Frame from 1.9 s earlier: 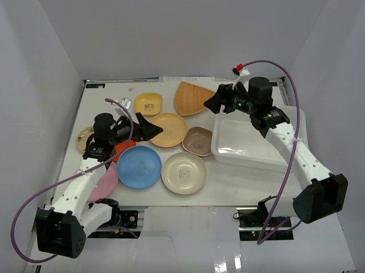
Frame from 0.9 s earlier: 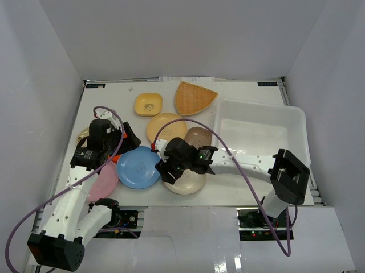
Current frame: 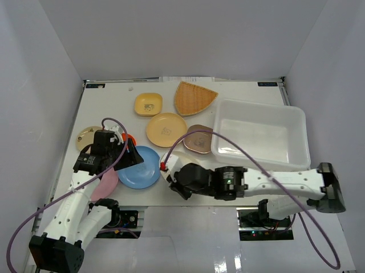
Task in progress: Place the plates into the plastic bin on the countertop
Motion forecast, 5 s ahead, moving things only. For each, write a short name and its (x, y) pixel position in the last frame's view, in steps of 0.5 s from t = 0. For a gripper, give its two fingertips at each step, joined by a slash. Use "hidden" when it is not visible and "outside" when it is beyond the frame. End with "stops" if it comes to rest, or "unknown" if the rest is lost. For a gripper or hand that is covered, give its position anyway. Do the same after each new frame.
large cream round plate: (182, 172) (239, 134) (257, 129) (252, 141) (252, 141) (252, 141) (252, 141) hidden hidden hidden hidden
blue round plate: (139, 167) (139, 167) (139, 167) (137, 168) (142, 169) (197, 136) (239, 116) (244, 125) (250, 135) (254, 141) (254, 141)
pink round plate: (96, 180) (96, 180) (96, 179) (93, 179) (81, 180) stops
orange round plate: (121, 146) (121, 146) (120, 146) (118, 143) (115, 132) (123, 127) stops
robot's left gripper: (131, 164)/(143, 160) (143, 168)/(153, 166) (151, 170)/(163, 171) (151, 176)/(159, 177) (157, 175)/(157, 175) (221, 140)/(221, 140) (260, 122)/(260, 122) (253, 129)/(270, 138) (211, 109)/(230, 116) (126, 159)/(142, 154) (125, 160)/(139, 154)
robot's right gripper: (171, 186)/(171, 186) (228, 114)/(228, 114) (238, 135)/(241, 135) (230, 129)/(240, 128) (227, 130)/(239, 129) (246, 110)/(261, 108) (299, 109)/(314, 111) (291, 115)/(306, 118) (255, 127)/(264, 127) (183, 145)/(191, 139) (156, 146)/(161, 137)

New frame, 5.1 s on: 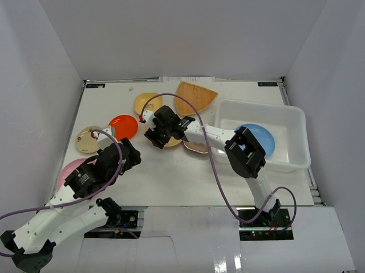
yellow round plate: (165, 130) (162, 129) (171, 112) (234, 125) (257, 137) (255, 139) stops
pink round plate: (80, 180) (80, 180) (80, 180) (80, 180) (80, 180) (80, 180) (80, 180) (80, 180) (92, 179) (119, 169) (190, 124)
robot's left gripper: (124, 158)/(139, 152) (120, 145)/(137, 141) (110, 136)/(127, 133) (124, 142)/(141, 143) (127, 142)/(143, 144) (118, 123)/(132, 129) (133, 129)/(144, 138) (133, 138)/(143, 146) (127, 141)/(138, 148) (122, 136)/(136, 142) (127, 129)/(143, 132)
robot's right gripper: (154, 145)/(159, 136) (150, 143)/(150, 142) (147, 129)/(147, 128) (236, 121)/(236, 121) (229, 132)/(244, 130) (136, 146)/(146, 141) (102, 166)/(115, 161) (96, 169)/(105, 167) (112, 174)/(113, 173) (140, 166)/(140, 166) (215, 114)/(216, 114)

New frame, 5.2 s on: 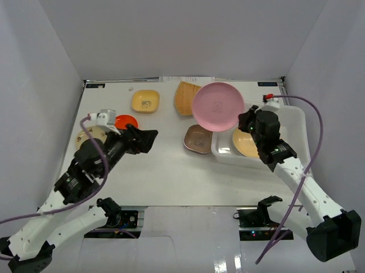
pink round plate: (218, 106) (252, 132) (253, 138) stops
fan-shaped wicker plate: (194, 98) (194, 98) (194, 98) (195, 98) (193, 92) (185, 79) (182, 110) (195, 127) (230, 118) (251, 133) (253, 138)
robot's left gripper: (140, 129)/(157, 130) (166, 133)/(183, 130) (166, 119)/(179, 112) (180, 109)/(184, 105) (177, 109)/(177, 109) (166, 87)/(166, 87) (158, 119)/(158, 119) (163, 134)/(167, 133) (141, 137)/(155, 140) (139, 151)/(154, 154) (138, 150)/(153, 151)
robot's right gripper: (240, 115)/(240, 115) (270, 142)/(272, 143) (257, 128)/(269, 134) (237, 134)/(249, 136) (229, 136)/(241, 137) (212, 131)/(225, 129) (205, 120)/(217, 115) (207, 130)/(207, 129) (256, 125)/(256, 126) (263, 137)/(270, 146) (236, 123)/(248, 127)

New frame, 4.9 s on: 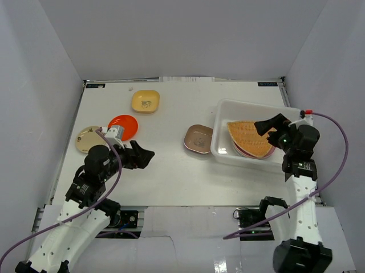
brown square plate: (199, 139) (199, 139) (200, 140) (205, 125) (212, 104) (253, 129) (255, 130) (254, 131) (254, 131) (254, 131) hidden
yellow square plate: (145, 101) (145, 101) (145, 101) (145, 101) (145, 101) (147, 100) (152, 98) (164, 98) (228, 105) (251, 123) (253, 126)
robot's left gripper: (138, 150)/(154, 152) (134, 137)/(148, 134) (134, 130)/(145, 124) (131, 122)/(140, 112) (138, 115)/(146, 106) (147, 113)/(155, 105) (147, 111)/(148, 110) (153, 107)/(153, 107) (211, 111)/(211, 111) (235, 129)/(235, 129) (235, 129)/(250, 127)
robot's right gripper: (255, 123)/(267, 131) (184, 136)/(196, 129) (188, 153)/(194, 147) (179, 146)/(179, 146) (195, 111)/(195, 111) (238, 130)/(239, 130) (227, 133)/(238, 130) (222, 130)/(234, 127) (245, 110)/(264, 109) (250, 115)/(268, 114) (249, 120)/(267, 118)

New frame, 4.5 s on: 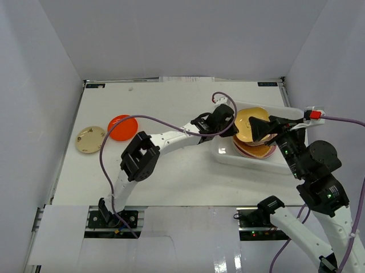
yellow square plate: (252, 124) (253, 127) (254, 129) stops
orange round plate: (123, 127) (123, 127) (123, 127) (123, 127) (123, 127) (122, 125) (125, 115) (210, 92) (259, 130) stops
small beige patterned plate: (91, 139) (91, 139) (91, 139) (91, 139) (91, 139) (91, 135) (92, 127) (149, 109) (213, 114) (245, 118) (251, 126)
robot's left gripper: (237, 130)/(237, 130) (233, 127)/(248, 125) (128, 115)/(136, 105) (95, 162)/(97, 147) (95, 157)/(96, 145) (94, 148)/(94, 148) (92, 140)/(92, 140) (143, 123)/(143, 123) (200, 124)/(200, 124) (230, 124)/(230, 124) (233, 130)/(247, 126)
robot's right gripper: (250, 116)/(269, 115) (248, 120)/(266, 118) (207, 130)/(220, 127) (150, 132)/(159, 131) (133, 131)/(142, 134) (133, 129)/(134, 129) (139, 116)/(139, 117) (239, 102)/(239, 102) (270, 139)/(271, 140) (269, 125)/(281, 136) (283, 105)/(297, 114)

